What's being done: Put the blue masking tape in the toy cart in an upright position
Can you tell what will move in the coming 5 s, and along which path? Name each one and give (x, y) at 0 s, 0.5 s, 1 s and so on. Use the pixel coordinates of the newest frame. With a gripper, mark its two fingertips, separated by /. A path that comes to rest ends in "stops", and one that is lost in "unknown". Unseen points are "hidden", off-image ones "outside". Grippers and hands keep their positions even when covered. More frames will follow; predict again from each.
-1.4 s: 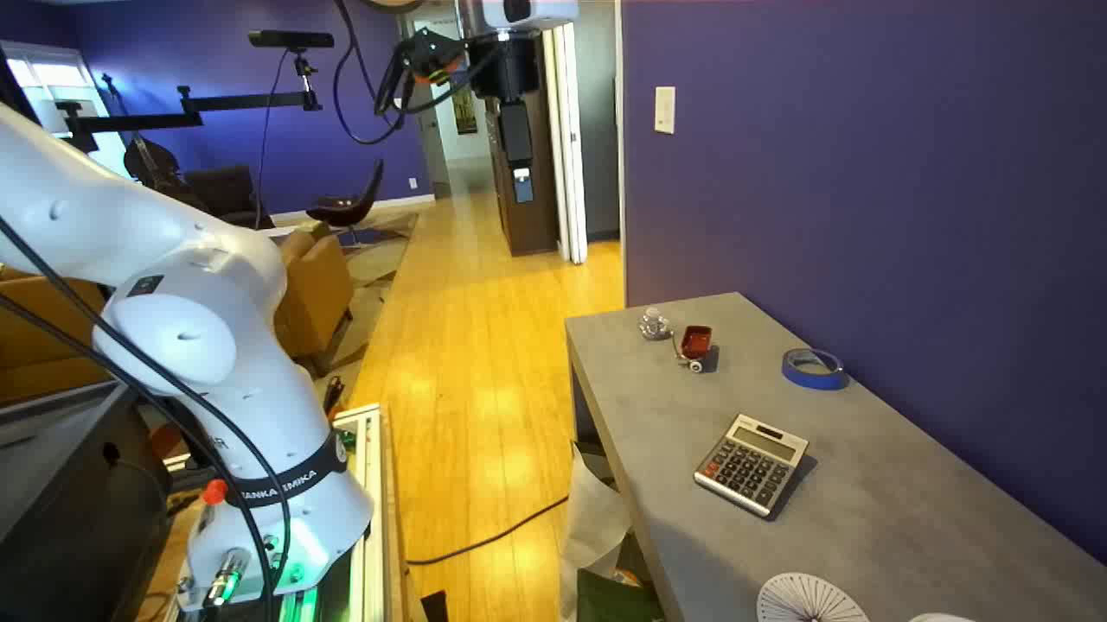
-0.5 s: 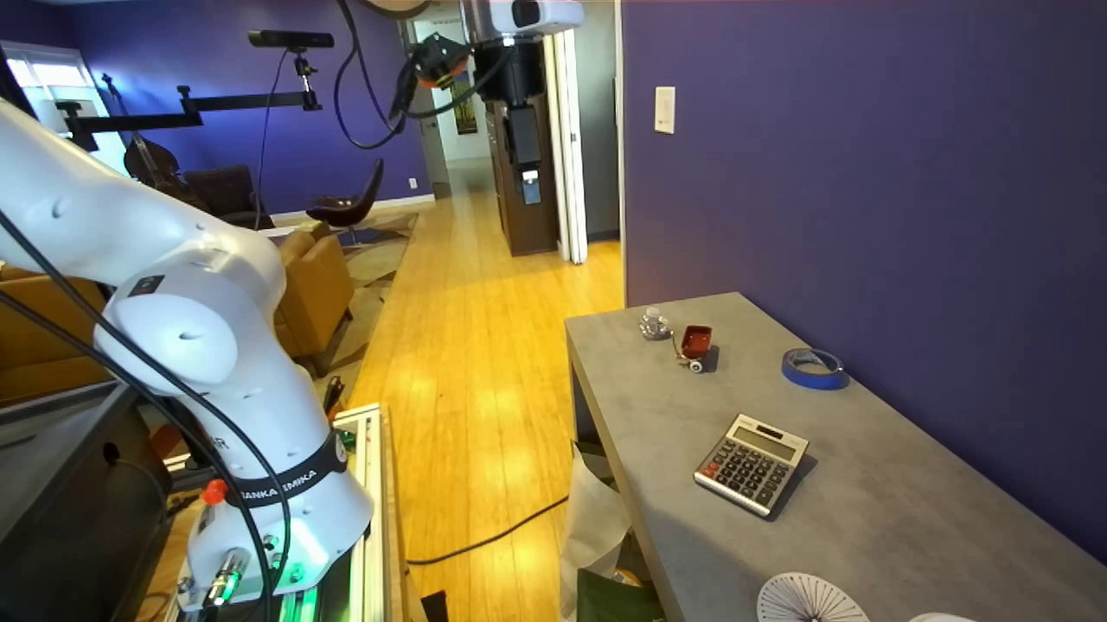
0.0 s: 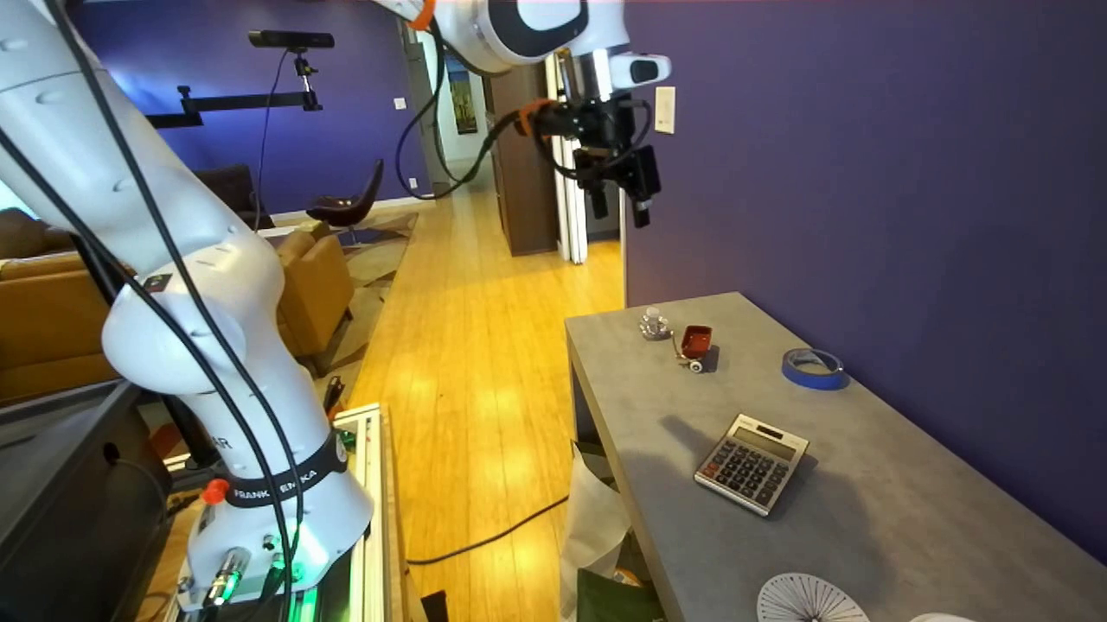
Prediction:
blue masking tape roll: (815, 368) (815, 368) (815, 368) (815, 368) (815, 368) (815, 368) (815, 368) (815, 368) (807, 356) (796, 338) (785, 320)
gripper: (641, 225)/(604, 217) (742, 249)/(686, 245) (757, 257)/(700, 254) (751, 283)/(696, 279) (783, 325)/(728, 322) (807, 342)/(754, 344) (823, 357)/(769, 359) (822, 369)/(778, 370) (803, 373)/(787, 372) (785, 365)/(778, 364) (763, 317)/(756, 314)

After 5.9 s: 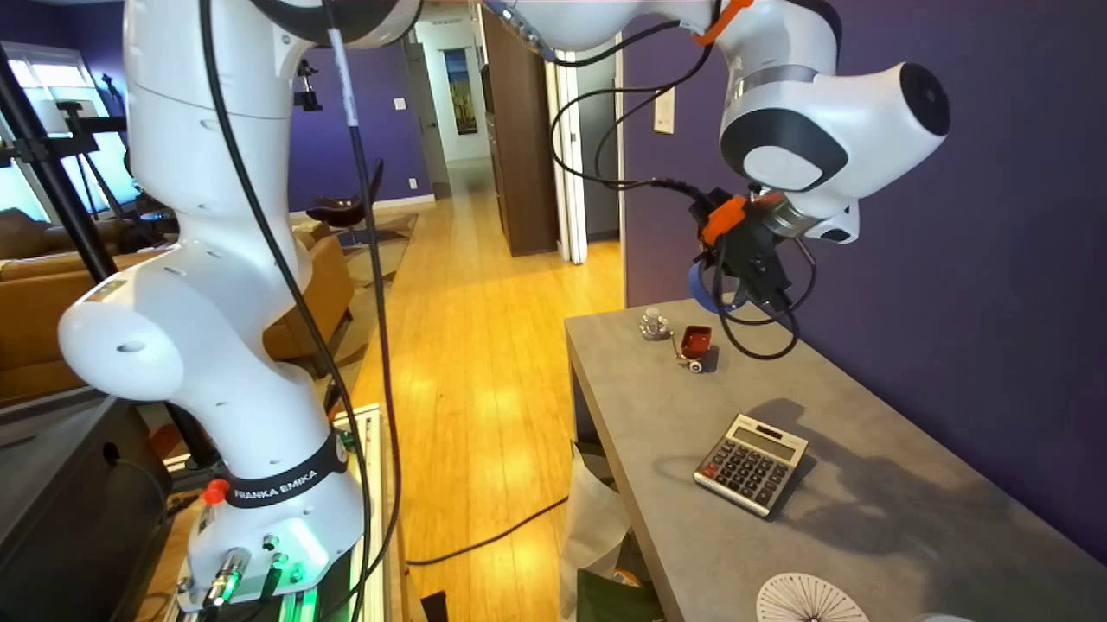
blue masking tape roll: (718, 283) (678, 289) (645, 295) (641, 318) (640, 340) (650, 354) (654, 361) stops
gripper: (702, 271)/(698, 265) (648, 267)/(646, 260) (640, 278)/(639, 271) (631, 293)/(631, 286) (635, 323)/(636, 317) (648, 341)/(649, 335) (651, 347)/(651, 341) (653, 352)/(654, 345) (654, 365)/(660, 338) (656, 372)/(663, 336) (676, 382)/(680, 332)

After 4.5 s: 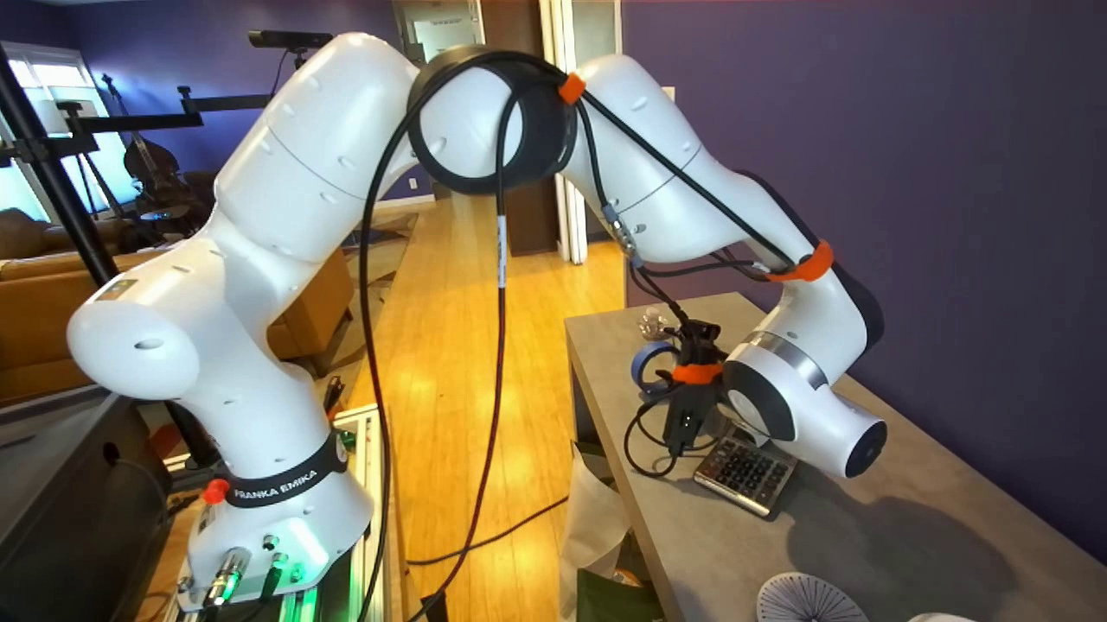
gripper: (656, 374)/(664, 336) (678, 382)/(680, 331) (698, 347)/(681, 295) (692, 320)/(660, 279) (676, 322)/(642, 287) (682, 323)/(648, 291) (680, 341)/(646, 316) (673, 350)/(640, 328) (673, 358)/(644, 336) (684, 361)/(661, 343) (681, 362)/(671, 354)

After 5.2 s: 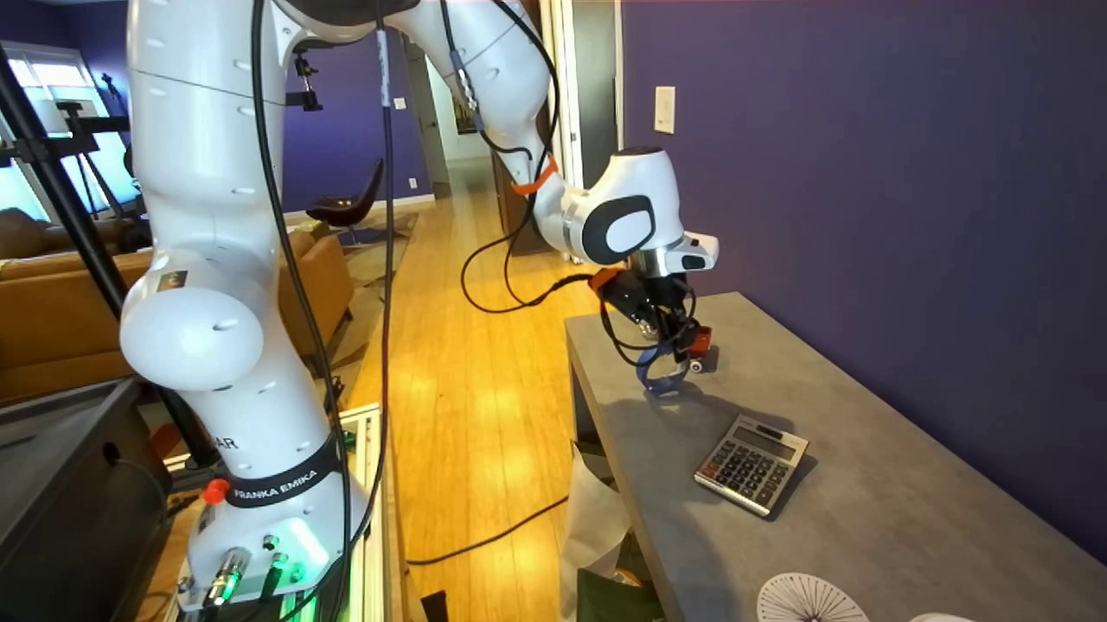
blue masking tape roll: (662, 366) (670, 341) (677, 316) (683, 296) (683, 299) (686, 302) (692, 310) (696, 317) stops
gripper: (681, 359)/(672, 353) (709, 325)/(697, 321) (702, 290)/(689, 289) (696, 283)/(683, 283) (688, 288)/(674, 289) (699, 287)/(685, 290) (702, 295)/(688, 298) (705, 302)/(692, 304) (706, 308)/(692, 310) (711, 308)/(690, 311) (725, 300)/(680, 307)

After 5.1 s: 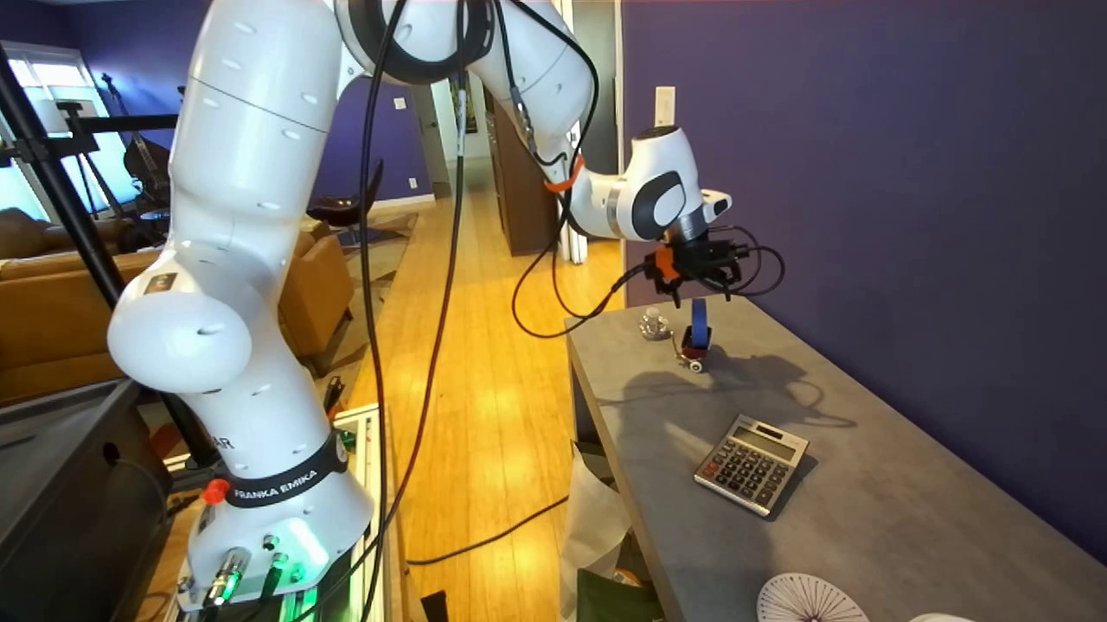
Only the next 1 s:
gripper: (726, 298)/(681, 305) (723, 294)/(677, 297) (718, 279)/(671, 275)

